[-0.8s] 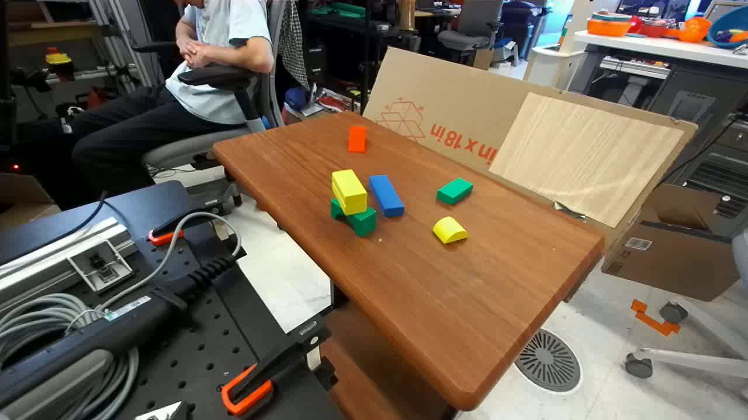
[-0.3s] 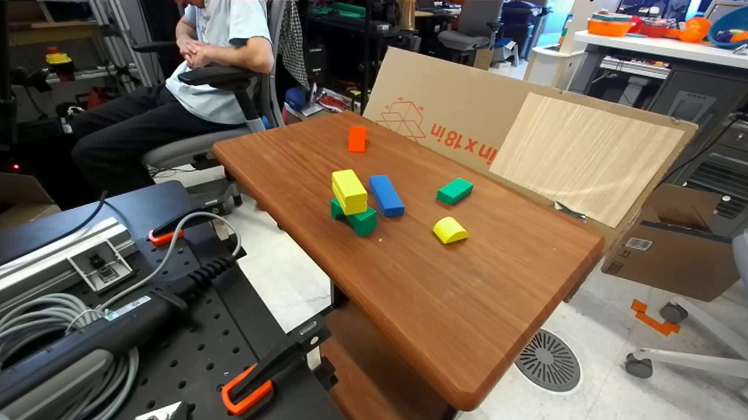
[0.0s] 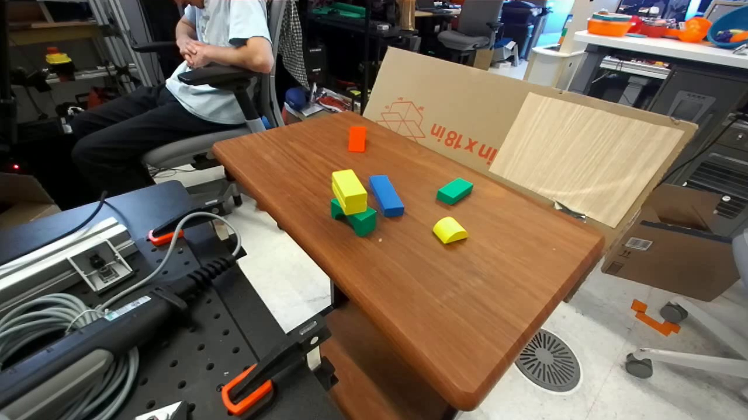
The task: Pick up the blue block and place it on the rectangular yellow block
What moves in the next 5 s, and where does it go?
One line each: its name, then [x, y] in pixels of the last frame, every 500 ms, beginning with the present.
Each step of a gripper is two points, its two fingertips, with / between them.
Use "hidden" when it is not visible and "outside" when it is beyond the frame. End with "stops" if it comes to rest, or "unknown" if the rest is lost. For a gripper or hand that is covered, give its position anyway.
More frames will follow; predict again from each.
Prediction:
blue rectangular block: [387, 196] [387, 196] [387, 196] [387, 196] [387, 196] [387, 196] [399, 194] [404, 187] [389, 176] [374, 164] [360, 167]
gripper: outside outside [446, 64]/[352, 60] [417, 168]/[347, 157] [421, 158]/[360, 154] [416, 185]/[362, 182] [418, 197]/[386, 196] [417, 191]/[398, 191] [422, 172]/[400, 171] [393, 157]/[366, 158] [367, 166]/[340, 170]

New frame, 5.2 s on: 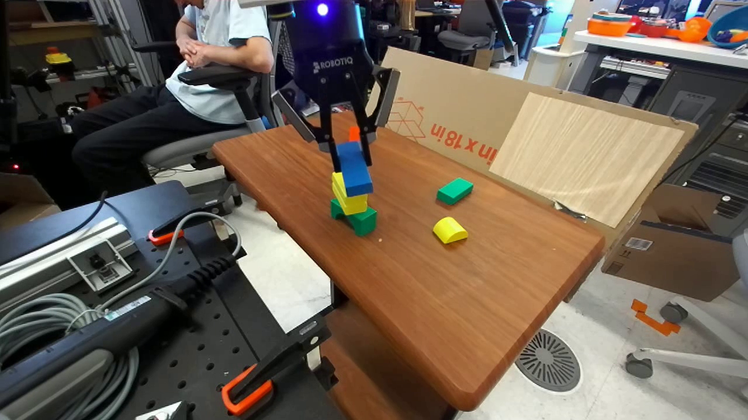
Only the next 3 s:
blue rectangular block: [354, 169] [351, 169] [345, 183] stops
gripper: [366, 163]/[341, 168] [361, 162]/[338, 169] [354, 176]/[331, 182] [355, 175]/[329, 182] [368, 162]/[309, 179] [374, 145]/[302, 151] [427, 110]/[344, 110]

